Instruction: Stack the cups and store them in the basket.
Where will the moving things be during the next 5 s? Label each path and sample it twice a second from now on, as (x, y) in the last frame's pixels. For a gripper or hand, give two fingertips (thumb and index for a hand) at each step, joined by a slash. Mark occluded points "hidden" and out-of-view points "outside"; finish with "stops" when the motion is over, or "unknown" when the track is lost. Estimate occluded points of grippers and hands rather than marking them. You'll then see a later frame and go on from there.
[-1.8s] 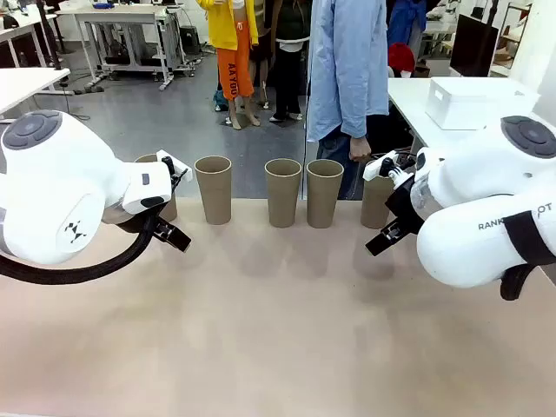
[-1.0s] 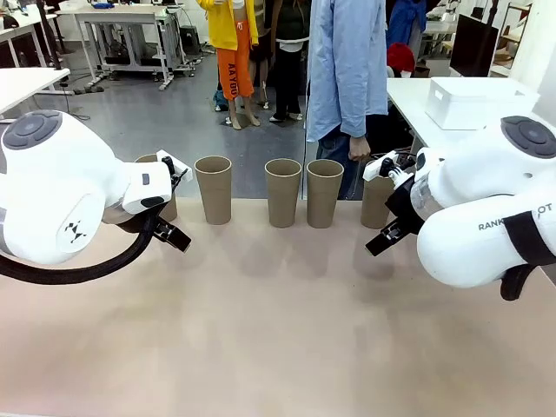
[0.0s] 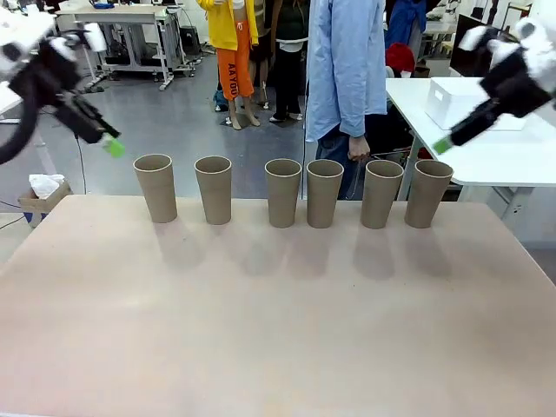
hand on the left: (368, 155)/(363, 160) (368, 155)/(363, 160) (368, 155)/(363, 160) (368, 155)/(363, 159) (367, 154)/(362, 158) (353, 151)/(347, 155) (314, 160)/(307, 164) (257, 184)/(251, 188) (217, 192)/(211, 196) stops
hand on the right: outside outside outside outside outside outside (358, 144)/(362, 146) (351, 168)/(356, 171) outside outside outside
robot's left gripper: (127, 154)/(123, 138) (48, 194)/(58, 173) (35, 212)/(45, 186) (40, 203)/(49, 177) stops
robot's right gripper: (449, 135)/(430, 150) (515, 169)/(505, 184) (545, 176)/(534, 194) stops

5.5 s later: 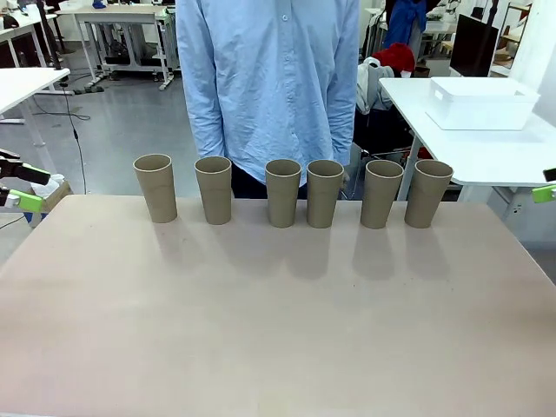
hand on the left: (222, 191)/(215, 196) (202, 193)/(197, 197) (222, 190)/(216, 195) stops
robot's left gripper: (40, 204)/(49, 178) (40, 204)/(49, 178) (86, 165)/(93, 148) (82, 172)/(100, 154) (81, 168)/(99, 150) (100, 184)/(113, 169) (124, 192)/(135, 177) (132, 189)/(140, 174) (142, 193)/(147, 178) (150, 194)/(153, 178) (155, 196)/(159, 180)
robot's right gripper: (543, 178)/(532, 195) (543, 179)/(532, 195) (506, 144)/(501, 154) (482, 161)/(486, 175) (484, 157)/(488, 171) (460, 177)/(463, 191) (445, 184)/(450, 199) (443, 186)/(448, 200) (436, 189)/(442, 203) (429, 189)/(436, 204) (425, 190)/(432, 204)

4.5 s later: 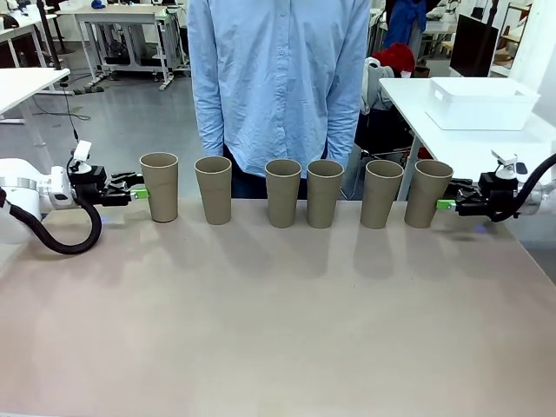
brown cup: (161, 186) (164, 186) (165, 189) (166, 189) (167, 189) (167, 189) (167, 189) (166, 189) (162, 188) (145, 196) (131, 213)
brown cup: (427, 193) (427, 193) (427, 194) (424, 195) (422, 195) (421, 195) (420, 196) (421, 197) (428, 193) (441, 202) (445, 223)
robot's left gripper: (150, 194)/(153, 178) (155, 196)/(159, 180) (162, 199)/(167, 183) (170, 201)/(176, 185) (175, 202)/(180, 186) (177, 202)/(182, 185) (179, 202)/(183, 187) (181, 199)/(184, 189) (177, 202)/(181, 187) (157, 204)/(166, 185) (143, 234)/(154, 208)
robot's right gripper: (429, 189)/(436, 204) (425, 190)/(432, 204) (423, 190)/(431, 204) (414, 190)/(422, 205) (412, 191)/(421, 205) (407, 195)/(416, 209) (406, 196)/(413, 208) (405, 197)/(411, 206) (408, 195)/(416, 207) (434, 187)/(443, 201) (414, 232)/(426, 256)

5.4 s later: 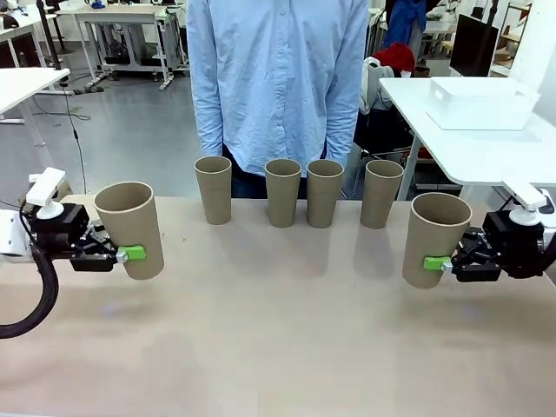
brown cup: (215, 189) (215, 189) (215, 189) (200, 168) (165, 113) (136, 85) (131, 162) (128, 209) (128, 212) stops
brown cup: (282, 193) (282, 193) (282, 193) (282, 193) (282, 193) (282, 193) (282, 193) (281, 186) (278, 169) (274, 153) (181, 112)
brown cup: (323, 193) (323, 193) (323, 193) (323, 193) (323, 193) (323, 193) (323, 193) (327, 188) (335, 176) (344, 165) (427, 115)
brown cup: (381, 193) (381, 193) (381, 193) (393, 170) (425, 113) (450, 83) (446, 164) (443, 213) stops
hand on the left: (221, 190)/(215, 195) (217, 183)/(207, 191) (213, 175)/(200, 187) (202, 150)/(181, 154) (180, 98)/(145, 78) (161, 72)/(114, 36) (159, 144)/(103, 129) (174, 176)/(122, 178) (214, 149)/(182, 162) (253, 122)/(243, 145) (201, 86)/(163, 72)
hand on the right: outside outside outside (377, 145)/(405, 135) (402, 93)/(448, 65) (422, 67)/(482, 29) (418, 143)/(483, 131) (404, 180)/(465, 185) (374, 160)/(417, 167) (345, 139)/(368, 150) (400, 83)/(451, 66)

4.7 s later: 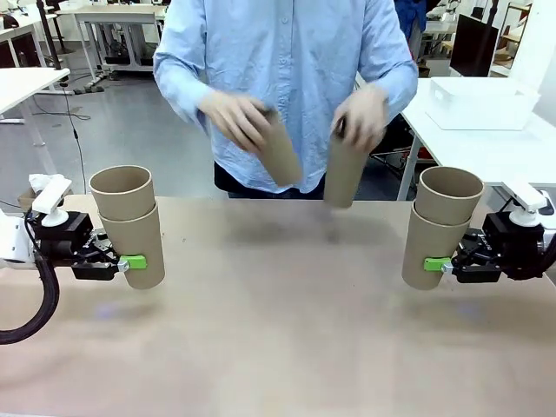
brown cup: (273, 146) (119, 89) (117, 151) (122, 193) stops
brown cup: (347, 160) (480, 85) (460, 160) (450, 195) stops
hand on the left: (269, 111)/(267, 139) (155, 70)/(94, 28) (149, 116)/(76, 94) (156, 133)/(84, 141) (199, 171)/(168, 175) (220, 194)/(214, 196) (211, 196)/(205, 198) (217, 196)/(211, 199) (213, 196)/(207, 197) (233, 197)/(226, 199) (238, 198)/(231, 203)
hand on the right: (333, 131)/(349, 142) (445, 50)/(520, 16) (431, 115)/(510, 117) (423, 109)/(499, 123) (363, 160)/(394, 167) (329, 191)/(334, 193) (334, 192)/(339, 193) (337, 197)/(342, 197) (329, 195)/(334, 196) (329, 188)/(334, 189) (325, 165)/(328, 167)

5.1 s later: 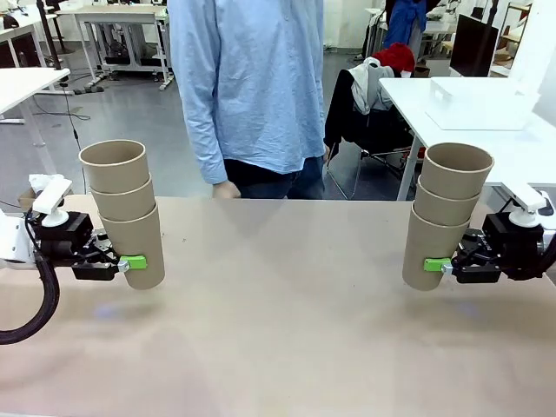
white plastic basket: (481, 103) (481, 103) (481, 103) (481, 103) (481, 103) (474, 98) (455, 85) (437, 72) (429, 75) (421, 84) (377, 113)
hand on the left: (239, 198)/(232, 203) (284, 194)/(277, 198) (334, 169)/(328, 173) (376, 156)/(370, 164) (483, 98)/(491, 106) (499, 79)/(519, 84) (479, 69)/(489, 77) (459, 59)/(460, 71) (444, 64)/(445, 76) (429, 75)/(430, 87) (337, 96)/(341, 112)
hand on the right: (324, 160)/(327, 162) outside outside outside outside (436, 73)/(435, 87) (428, 57)/(429, 70) (420, 41)/(423, 52) (421, 44)/(422, 56) (435, 54)/(436, 66) (423, 79)/(419, 95)

